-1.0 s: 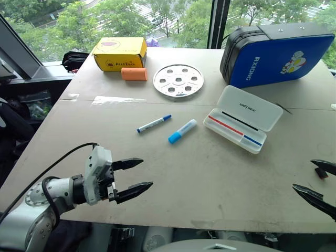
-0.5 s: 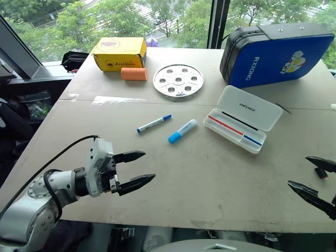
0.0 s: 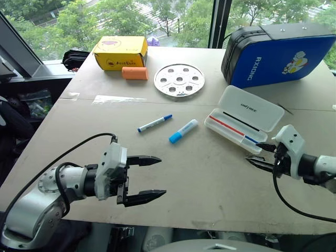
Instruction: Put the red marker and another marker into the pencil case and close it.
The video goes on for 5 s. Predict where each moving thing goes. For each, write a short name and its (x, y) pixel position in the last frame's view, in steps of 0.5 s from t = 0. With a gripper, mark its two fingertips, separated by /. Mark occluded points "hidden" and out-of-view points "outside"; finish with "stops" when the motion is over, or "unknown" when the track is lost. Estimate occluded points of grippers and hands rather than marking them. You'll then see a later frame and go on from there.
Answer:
translucent white pencil case: (242, 120) (242, 119) (236, 123) (221, 129) stops
white marker with dark blue cap: (154, 124) (154, 124) (153, 124) (151, 124) (152, 124) (154, 123) (153, 123) (169, 129) (206, 134) (213, 134) (212, 133)
left gripper: (162, 160)/(167, 191) (166, 157)/(173, 188) (167, 159)/(175, 190) (161, 163)/(171, 196) (151, 156)/(163, 184) (143, 130)/(156, 147) (149, 119)/(153, 125) (163, 129)/(167, 133) (199, 132)/(203, 138) (197, 128)/(203, 136) (180, 125)/(188, 134)
right gripper: (255, 144)/(245, 157) (243, 144)/(239, 148) (245, 149)/(243, 153) (239, 151)/(239, 158) (235, 145)/(234, 160) (240, 137)/(232, 165) (244, 137)/(231, 169) (258, 143)/(243, 174) (277, 152)/(260, 182) (281, 153)/(261, 183) (279, 151)/(259, 182)

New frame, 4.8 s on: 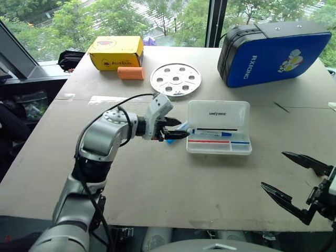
light blue highlighter: (180, 131) (180, 131) (179, 138) (190, 142) (210, 143) (213, 146) (210, 148) stops
small black eraser: (320, 172) hidden hidden hidden (320, 172) (320, 172) hidden hidden (316, 169) (243, 143) (243, 148)
left gripper: (182, 123)/(190, 133) (177, 128)/(186, 135) (173, 135)/(179, 144) (183, 138)/(186, 148) (204, 138)/(207, 148) (207, 137)/(209, 151) (202, 136)/(203, 159) (203, 142)/(202, 169) (204, 147)/(202, 179) (178, 149)/(180, 177) (174, 149)/(179, 177)
right gripper: (281, 152)/(260, 183) (275, 149)/(256, 181) (276, 152)/(258, 184) (276, 156)/(260, 189) (275, 161)/(259, 194) (283, 161)/(262, 190) (301, 163)/(276, 181) (307, 164)/(294, 176) (313, 165)/(311, 172) (244, 140)/(243, 148) (241, 138)/(240, 159)

